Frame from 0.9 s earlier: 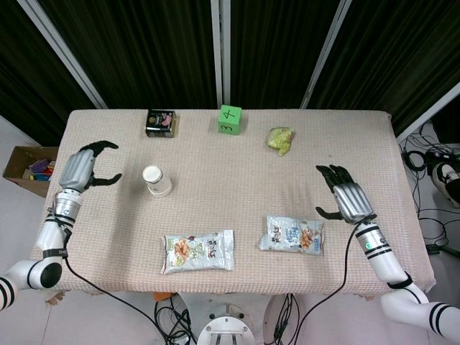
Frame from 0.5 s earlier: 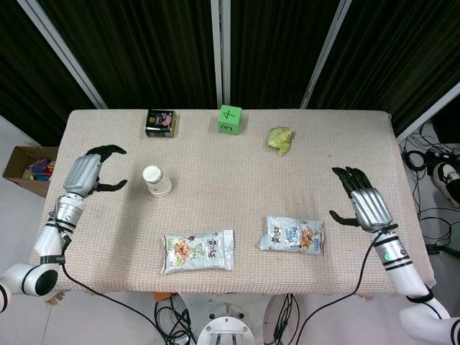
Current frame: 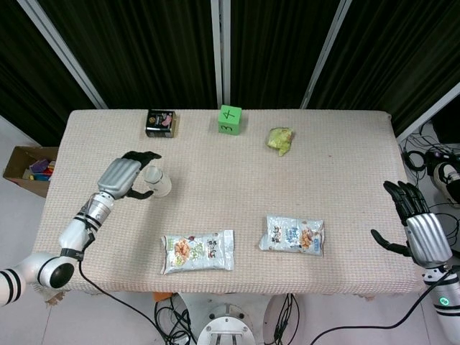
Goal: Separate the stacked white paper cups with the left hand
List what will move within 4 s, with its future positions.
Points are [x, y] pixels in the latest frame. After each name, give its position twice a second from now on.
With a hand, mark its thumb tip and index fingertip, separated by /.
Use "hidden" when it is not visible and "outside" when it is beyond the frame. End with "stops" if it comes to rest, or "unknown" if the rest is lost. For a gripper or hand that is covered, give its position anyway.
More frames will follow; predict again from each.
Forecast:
white paper cup: [156, 180] [156, 180] [156, 180] [156, 180] [154, 175] [180, 173] [186, 181] [184, 184] [183, 184]
left hand: [153, 191]/[161, 157] [155, 188]/[160, 163] [153, 185]/[159, 164] [153, 183]/[158, 165] [149, 178]/[155, 160] [174, 179]/[183, 160] [183, 186]/[191, 168] [181, 189]/[189, 172] [180, 190]/[189, 167]
right hand: [372, 230]/[384, 183] [371, 231]/[383, 185] [372, 232]/[385, 186] [375, 232]/[387, 187] [377, 233]/[390, 188] [378, 233]/[392, 189] stops

